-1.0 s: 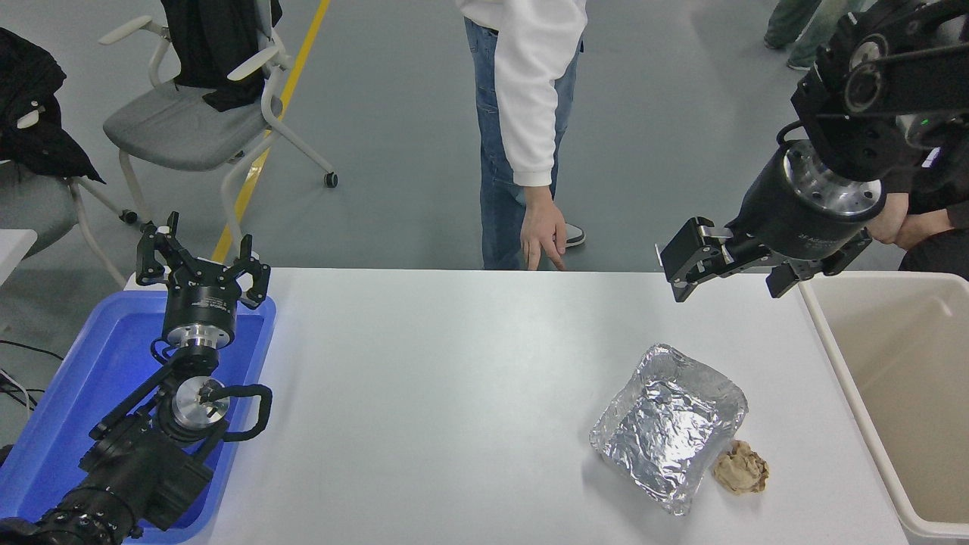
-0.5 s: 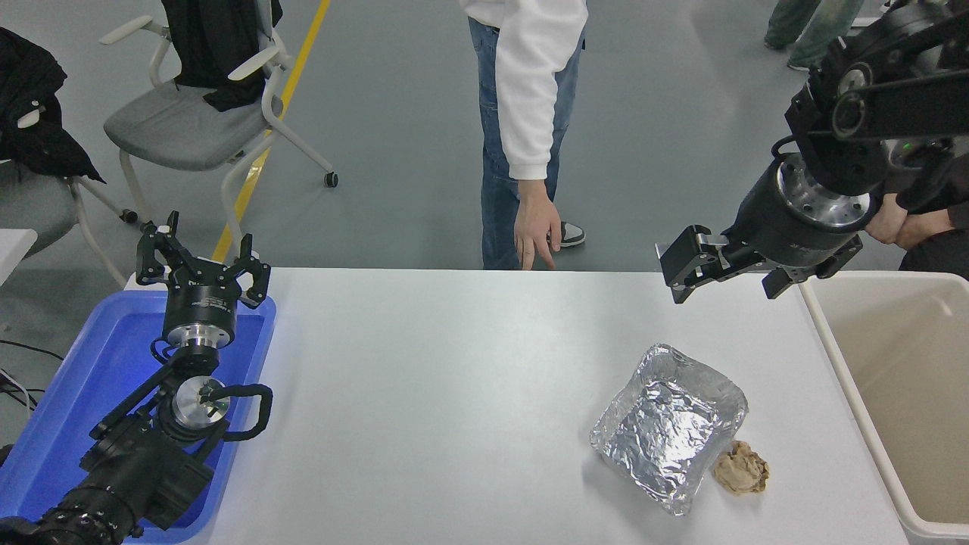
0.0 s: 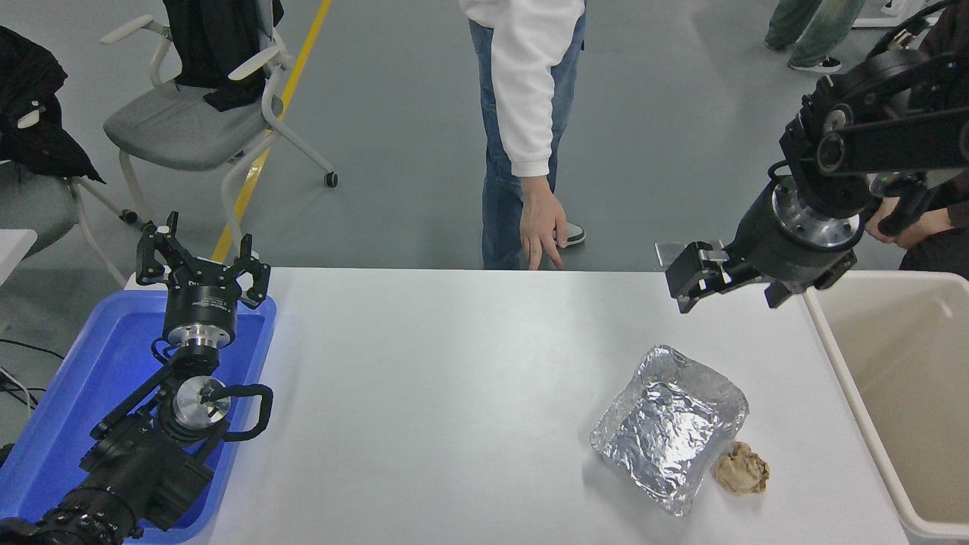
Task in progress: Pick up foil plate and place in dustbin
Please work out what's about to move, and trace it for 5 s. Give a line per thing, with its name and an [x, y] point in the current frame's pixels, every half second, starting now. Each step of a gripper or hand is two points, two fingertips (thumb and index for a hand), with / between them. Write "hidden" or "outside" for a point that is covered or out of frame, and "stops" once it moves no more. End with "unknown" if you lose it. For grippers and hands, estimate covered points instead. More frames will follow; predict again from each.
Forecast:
silver foil plate: [669, 427] [669, 427] [669, 427] [669, 427] [669, 427] [669, 427] [670, 428] [677, 404] [730, 319] [795, 241] [888, 229]
crumpled brown paper ball: [740, 468] [740, 468] [740, 468] [740, 468] [740, 468] [741, 472] [741, 473] [764, 481] [772, 484] stops
standing person's left hand: [563, 247]/[562, 269] [538, 136]/[530, 144] [478, 54]/[472, 63] [460, 35]/[455, 42] [431, 6]/[427, 12] [440, 41]/[436, 49] [486, 112]/[481, 129] [544, 213]/[541, 234] [485, 155]/[480, 168] [360, 49]/[355, 58] [280, 24]/[277, 35]
standing person's right hand: outside outside [615, 23]/[619, 30] [605, 18]/[611, 24] [568, 8]/[572, 15] [579, 16]/[583, 26] outside outside [535, 15]/[533, 23] outside [342, 5]/[359, 15]
robot's right gripper: [696, 307]/[777, 305] [713, 354]/[784, 361] [722, 402]/[787, 412] [707, 411]/[770, 421] [691, 420]/[752, 432] [678, 431]/[732, 443] [708, 443]/[708, 443] [718, 418]/[718, 418] [775, 318]/[775, 318] [862, 223]/[862, 223] [952, 223]/[952, 223]

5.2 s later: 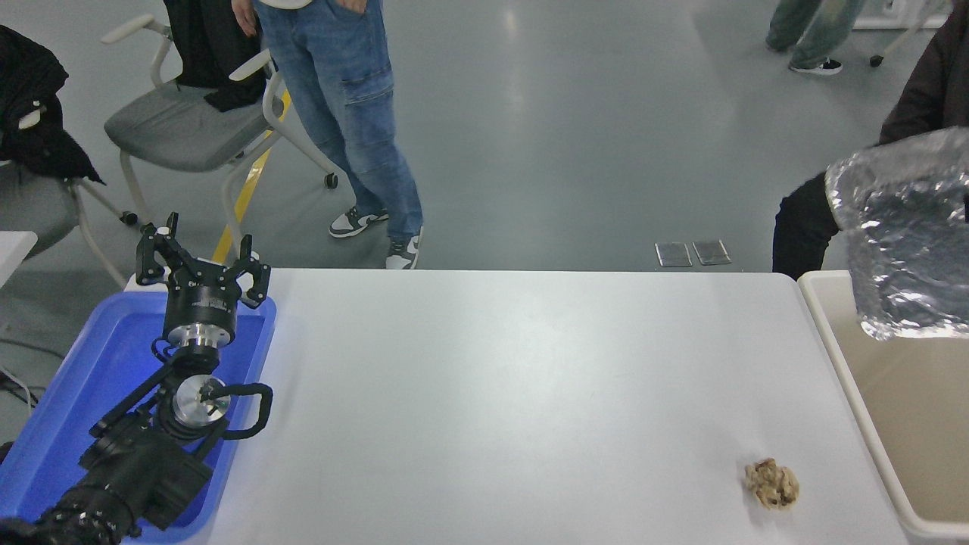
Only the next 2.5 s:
silver foil plate: [931, 232] [967, 307] [960, 377] hidden hidden hidden
standing person's right hand: [342, 5]/[359, 15] [204, 64]/[227, 80] [61, 112]/[91, 126] outside outside outside
robot's right gripper: outside outside outside [957, 384]/outside [857, 320]/[927, 343] [760, 284]/[835, 292]

